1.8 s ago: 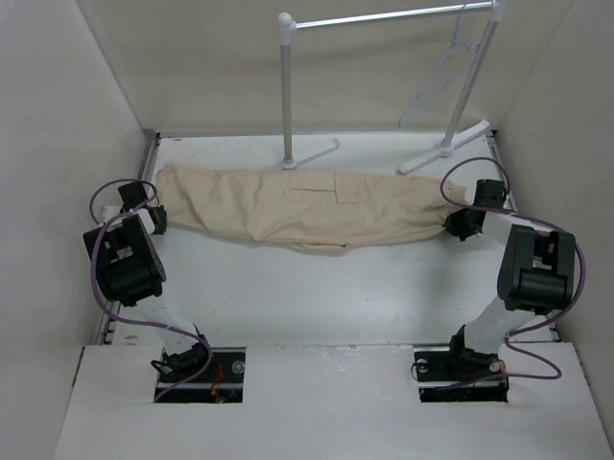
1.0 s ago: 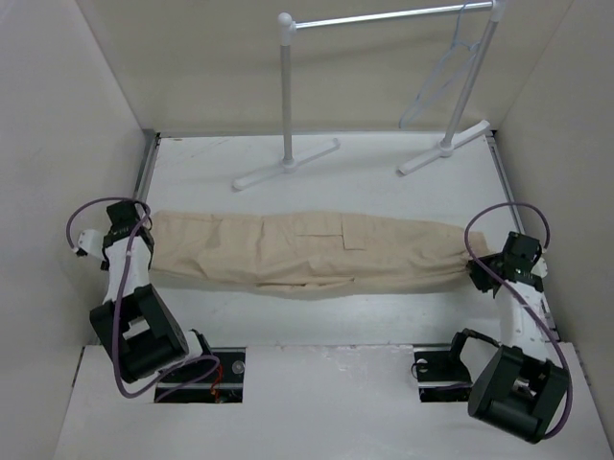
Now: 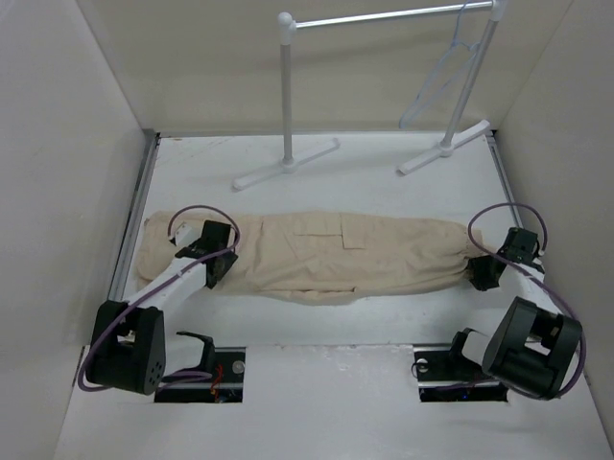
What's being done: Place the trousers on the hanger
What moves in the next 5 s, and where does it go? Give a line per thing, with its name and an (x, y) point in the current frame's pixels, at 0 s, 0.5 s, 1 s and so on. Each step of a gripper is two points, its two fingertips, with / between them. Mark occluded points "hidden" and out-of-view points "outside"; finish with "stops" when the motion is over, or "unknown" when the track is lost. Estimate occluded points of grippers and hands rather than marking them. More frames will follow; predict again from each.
beige trousers: (309, 256) (359, 260) (353, 257) (318, 258) (293, 270) stops
robot's left gripper: (214, 275)/(226, 261) (247, 283)/(261, 271) (238, 239)/(250, 223) (179, 260)/(190, 239) (192, 245)/(204, 227) (225, 279)/(240, 266) (248, 244)/(254, 240) (320, 287)/(324, 286) (310, 269)/(320, 264) (314, 244)/(320, 243) (300, 243)/(307, 241)
robot's right gripper: (469, 270)/(472, 279) (534, 210)/(534, 211) (452, 165)/(453, 165) (253, 217)/(255, 217) (273, 257)/(292, 256) (374, 288)/(375, 289) (369, 265)/(370, 266) (359, 235)/(359, 235) (360, 199)/(366, 203) (436, 74)/(446, 84) (418, 90)/(420, 91)

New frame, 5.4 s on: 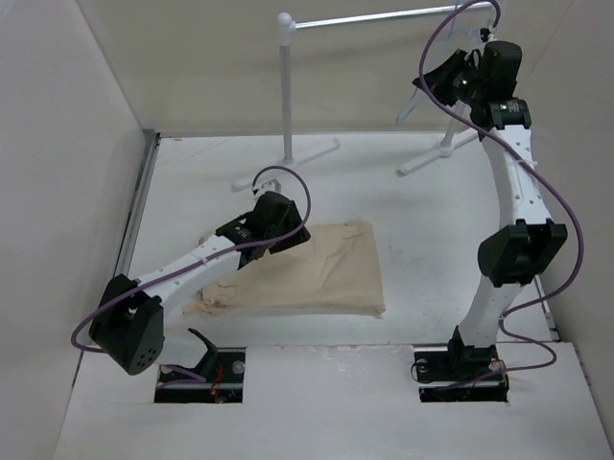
beige trousers: (293, 271) (293, 271) (293, 271) (293, 271) (293, 271) (292, 271) (291, 271) (297, 265) (303, 261) (308, 257) (313, 255)
light blue hanger: (440, 66) (422, 125) (413, 169) (404, 213) (395, 252) (388, 270) (376, 267) (328, 253) (300, 261) (288, 261) (295, 243)
robot's left gripper: (291, 240)/(308, 234) (319, 163)/(337, 157) (388, 193)/(407, 193) (402, 208)/(407, 208) (379, 237)/(382, 237) (367, 258)/(370, 257) (353, 258)/(356, 257) (298, 252)/(301, 250) (276, 263)/(279, 262) (258, 263)/(261, 262) (290, 230)/(293, 229)
robot's right gripper: (415, 81)/(415, 81) (400, 148)/(400, 148) (392, 220)/(392, 220) (390, 241)/(390, 241) (402, 253)/(404, 254) (376, 265)/(388, 270) (368, 271)/(368, 271) (379, 255)/(379, 255) (387, 248)/(387, 248) (393, 244)/(393, 244) (384, 248)/(392, 257)

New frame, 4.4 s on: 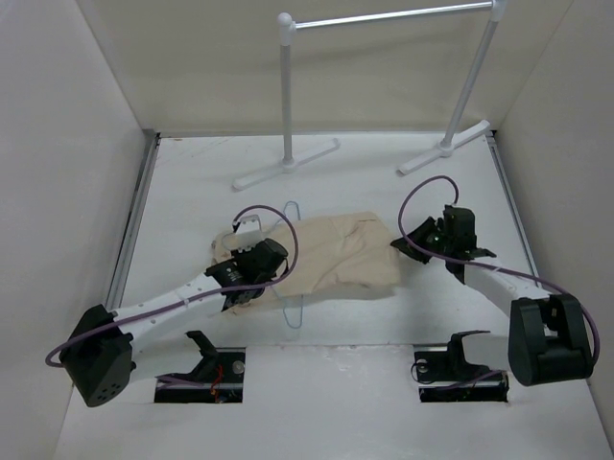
beige trousers: (307, 257) (312, 256) (322, 246) (331, 238) (333, 234) (364, 194) (391, 147) (397, 136) (405, 131) stops
light blue hanger: (287, 264) (294, 246) (310, 215) (331, 197) (348, 183) (382, 128) (411, 75) (417, 70) stops
robot's left gripper: (258, 263)/(261, 263) (287, 233)/(290, 233) (315, 178)/(319, 178) (342, 161)/(346, 161) (340, 161)/(347, 161) (238, 144)/(279, 129) (230, 237)/(265, 221) (235, 257)/(266, 238) (233, 253)/(263, 233) (255, 250)/(288, 234) (270, 254)/(303, 242)
robot's right gripper: (393, 243)/(393, 243) (386, 248)/(392, 255) (385, 211)/(400, 213) (325, 207)/(336, 203) (319, 213)/(319, 213) (351, 157)/(351, 157) (382, 79)/(382, 79) (382, 97)/(385, 99) (390, 94)/(411, 106) (412, 188)/(435, 203) (424, 244)/(447, 264)

